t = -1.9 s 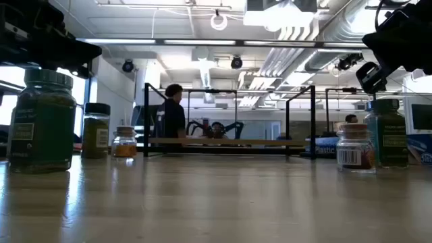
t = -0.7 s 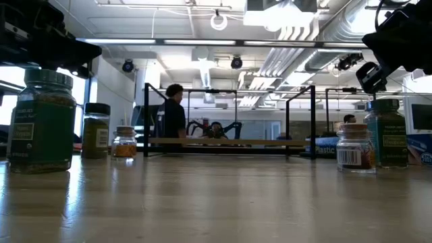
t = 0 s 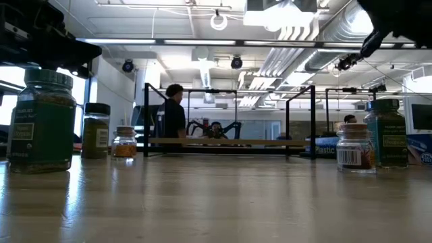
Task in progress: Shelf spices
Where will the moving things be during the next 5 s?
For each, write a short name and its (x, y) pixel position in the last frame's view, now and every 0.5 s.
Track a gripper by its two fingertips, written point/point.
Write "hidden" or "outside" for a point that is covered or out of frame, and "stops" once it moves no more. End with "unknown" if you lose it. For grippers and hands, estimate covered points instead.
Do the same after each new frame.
green-labeled spice jar: (385, 134) (385, 134) (385, 134) (385, 134) (385, 134) (382, 131) (346, 110) (262, 69) (248, 101) (264, 116) (265, 123)
robot's left gripper: (101, 52)/(101, 52) (106, 53)/(106, 53) (110, 56)/(110, 56) stops
robot's right gripper: outside outside (301, 16)/(301, 17) (349, 46)/(346, 51) (400, 95)/(376, 102) (390, 119)/(367, 121) (347, 94)/(339, 100) (252, 55)/(252, 59) (247, 96)/(246, 99) (262, 109)/(259, 111) (263, 118)/(261, 120)

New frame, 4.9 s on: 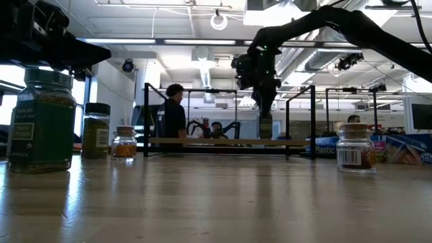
robot's right gripper: (264, 118)/(261, 119) (263, 120)/(260, 121) (258, 112)/(255, 114) (261, 100)/(258, 102) (259, 111)/(258, 113) (263, 117)/(261, 118) (264, 117)/(260, 118) (268, 117)/(264, 118) (272, 118)/(268, 118) (286, 108)/(280, 105) (276, 48)/(275, 47)

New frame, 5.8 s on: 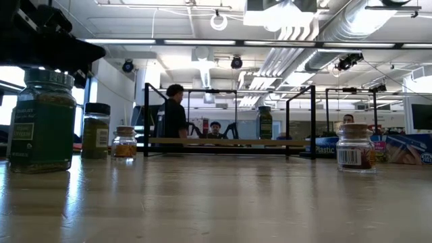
green-labeled spice jar: hidden hidden hidden hidden hidden hidden (316, 27) (278, 67) (276, 87) (273, 107) (272, 117)
robot's right gripper: outside outside outside outside outside outside (304, 5)/(312, 18) (274, 66)/(270, 68) (272, 100)/(267, 101) (272, 111)/(267, 110) (272, 111)/(266, 110)

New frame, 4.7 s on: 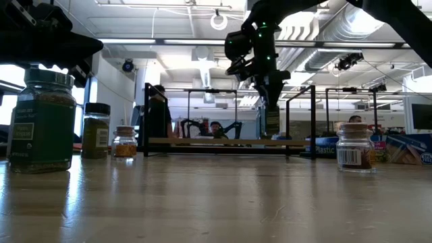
green-labeled spice jar: (272, 115) (272, 118) (271, 120) (271, 120) (271, 120) (271, 120) (277, 127) (291, 139) (295, 146) (298, 151) (298, 151)
robot's left gripper: (103, 46)/(103, 46) (102, 46)/(102, 46) (102, 46)/(102, 46) (101, 45)/(101, 45) (101, 45)/(101, 45) (101, 45)/(101, 45) (101, 45)/(101, 45) (101, 47)/(101, 47) (98, 46)/(98, 46) (103, 28)/(103, 28) (108, 35)/(108, 35)
robot's right gripper: (271, 111)/(266, 110) (273, 111)/(266, 109) (271, 98)/(264, 96) (269, 100)/(269, 99) (266, 100)/(267, 101) (266, 106)/(267, 106) (267, 109)/(267, 109) (260, 95)/(261, 95) (273, 78)/(273, 78) (263, 94)/(265, 93) (264, 109)/(261, 108)

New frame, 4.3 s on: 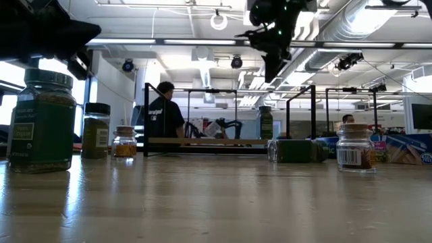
green-labeled spice jar: (298, 151) (298, 151) (298, 151) (298, 151) (298, 151) (298, 151) (298, 151) (298, 151) (298, 151) (265, 151) (232, 152)
robot's left gripper: (101, 30)/(101, 30) (106, 33)/(106, 33) (108, 36)/(108, 36) (108, 36)/(108, 36) (108, 36)/(108, 36) (108, 35)/(108, 35) (108, 35)/(108, 35) (106, 33)/(106, 33) (97, 25)/(97, 25) (94, 23)/(94, 23) (94, 23)/(93, 23)
robot's right gripper: (265, 84)/(266, 84) (263, 104)/(261, 102) (263, 114)/(260, 113) (261, 114)/(261, 114) (259, 112)/(260, 114) (259, 112)/(260, 114) (251, 89)/(252, 91) (237, 51)/(234, 61) (281, 115)/(281, 117) (273, 140)/(274, 140) (254, 127)/(263, 131)

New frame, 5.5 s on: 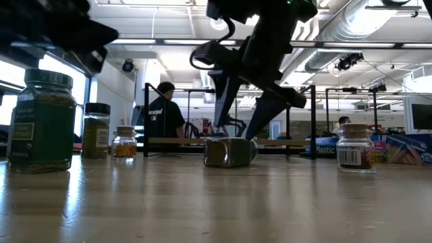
green-labeled spice jar: (231, 152) (231, 152) (234, 152) (239, 153) (238, 152) (229, 139) (229, 141) (231, 146) (233, 152) (226, 145) (219, 137)
robot's left gripper: (121, 37)/(121, 37) (178, 96)/(178, 96) (209, 146)/(209, 146) (212, 164)/(212, 164) (227, 153)/(227, 153) (236, 131)/(236, 131) (208, 116)/(208, 116) (208, 103)/(208, 103) (207, 107)/(207, 107) (226, 152)/(226, 152) (233, 114)/(233, 114)
robot's right gripper: (218, 127)/(247, 139) (231, 134)/(259, 143) (259, 148)/(280, 149) (265, 168)/(282, 163) (262, 157)/(275, 149) (250, 144)/(265, 136) (243, 117)/(258, 109) (238, 116)/(253, 109) (246, 124)/(263, 120) (262, 166)/(279, 157) (244, 131)/(262, 123)

